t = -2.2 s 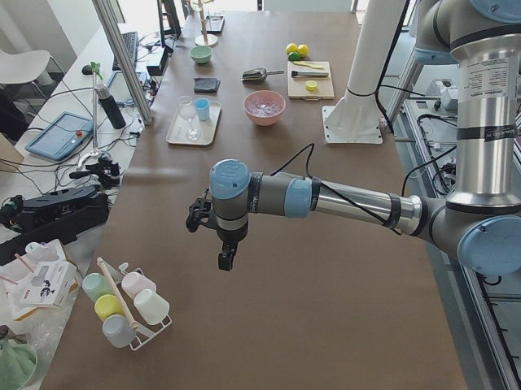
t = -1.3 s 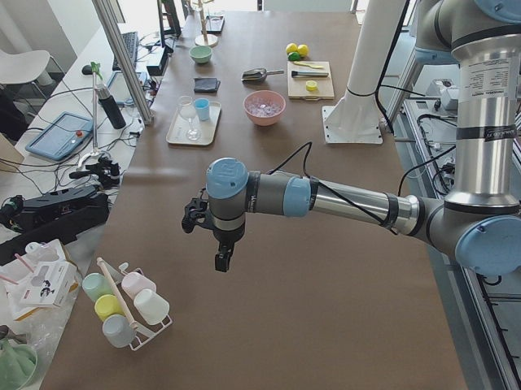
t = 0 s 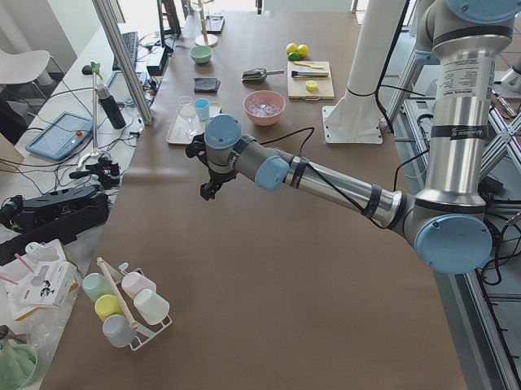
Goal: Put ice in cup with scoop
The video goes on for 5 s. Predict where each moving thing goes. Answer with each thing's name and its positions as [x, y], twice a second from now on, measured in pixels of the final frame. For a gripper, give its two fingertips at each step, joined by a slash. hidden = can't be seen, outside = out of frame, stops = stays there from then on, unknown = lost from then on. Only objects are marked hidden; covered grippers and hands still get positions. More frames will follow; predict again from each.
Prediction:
metal scoop: [258, 75] [258, 75] [258, 75] [258, 75] [258, 75] [258, 75] [258, 75] [258, 75] [255, 67] [251, 57] [251, 56]
robot's left gripper: [212, 197]/[231, 179] [222, 173]/[244, 161] [223, 155]/[246, 150] [232, 148]/[254, 146] [238, 146]/[259, 146] [248, 144]/[268, 145] [248, 140]/[267, 142] [248, 136]/[267, 138] [249, 133]/[267, 135] [252, 130]/[271, 132] [254, 129]/[272, 132]
robot's right gripper: [261, 16]/[259, 9] [263, 27]/[262, 21] [267, 48]/[267, 41] [276, 68]/[277, 59] [277, 74]/[277, 64] [276, 80]/[276, 71] [278, 81]/[279, 72] [278, 80]/[279, 75] [279, 76]/[279, 74] [273, 60]/[273, 58] [267, 52]/[265, 50]

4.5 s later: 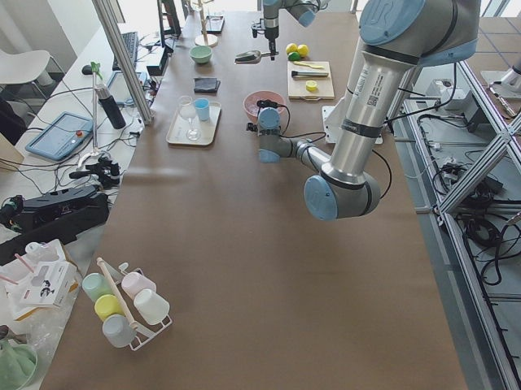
metal scoop: [252, 57] [251, 56] [250, 55] [253, 54] [257, 56] [263, 61] [270, 68] [272, 73] [270, 78] [269, 82] [271, 86]
robot's right gripper: [273, 61]/[273, 59] [267, 53]/[266, 51] [269, 49]/[267, 48] [271, 44]/[268, 43] [272, 43]/[269, 41] [284, 40]/[281, 38] [286, 45]/[282, 45] [284, 50]/[280, 49] [281, 52]/[277, 51] [280, 55]/[276, 54] [281, 60]/[278, 59]

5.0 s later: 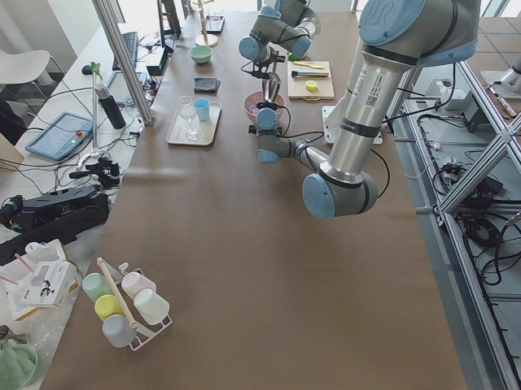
robot's right gripper: [281, 60]/[278, 59] [282, 67]/[278, 66] [281, 72]/[277, 71] [280, 73]/[276, 72] [279, 74]/[275, 73] [279, 74]/[275, 73] [277, 77]/[273, 77] [276, 79]/[272, 79] [277, 77]/[273, 77] [279, 73]/[276, 73] [280, 72]/[276, 71]

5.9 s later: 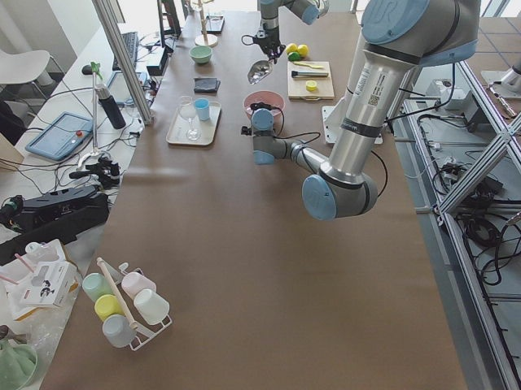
metal scoop: [261, 71] [251, 71] [240, 71] [228, 75] [218, 82] [220, 85] [222, 87] [223, 88] [222, 87] [222, 86] [221, 83]
robot's right gripper: [274, 63]/[271, 62] [264, 66]/[262, 64] [261, 69]/[259, 67] [252, 74]/[251, 72] [243, 81]/[243, 79] [246, 84]/[246, 83] [247, 83]/[247, 82] [242, 78]/[243, 77] stops

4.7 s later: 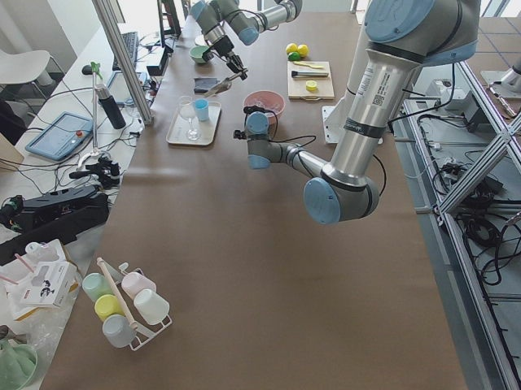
metal scoop: [221, 86] [221, 80] [221, 74] [227, 69] [238, 66] [248, 63] [252, 68] [253, 76] stops
robot's left gripper: [240, 138]/[258, 140] [240, 138]/[258, 140] [239, 138]/[258, 139] [239, 137]/[258, 139] [236, 135]/[255, 137] [232, 135]/[251, 136] [228, 139]/[248, 140] [214, 153]/[235, 153] [195, 177]/[217, 174] [182, 209]/[204, 200] [189, 248]/[208, 228]
robot's right gripper: [246, 77]/[247, 76] [245, 78]/[246, 77] [245, 73]/[245, 72] [258, 67]/[258, 65] [271, 64]/[271, 62] [275, 69]/[274, 67] [276, 76]/[276, 74] [275, 80]/[275, 78] [275, 82]/[275, 78] [273, 79]/[273, 71] [265, 64]/[264, 57]

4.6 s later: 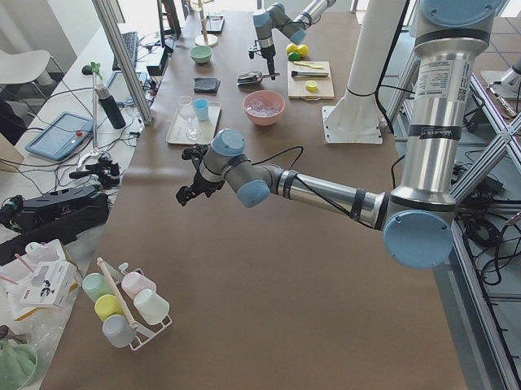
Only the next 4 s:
robot's left gripper: [182, 215]/[204, 205] [192, 254]/[210, 233] [213, 276]/[224, 248] [221, 277]/[230, 248] [228, 275]/[232, 245] [231, 275]/[233, 245] [232, 272]/[234, 242] [233, 274]/[235, 244] [235, 276]/[236, 246]
robot's right gripper: [272, 78]/[272, 70] [263, 60]/[261, 53] [255, 35]/[253, 28] [256, 19]/[253, 12] [262, 7]/outside stops

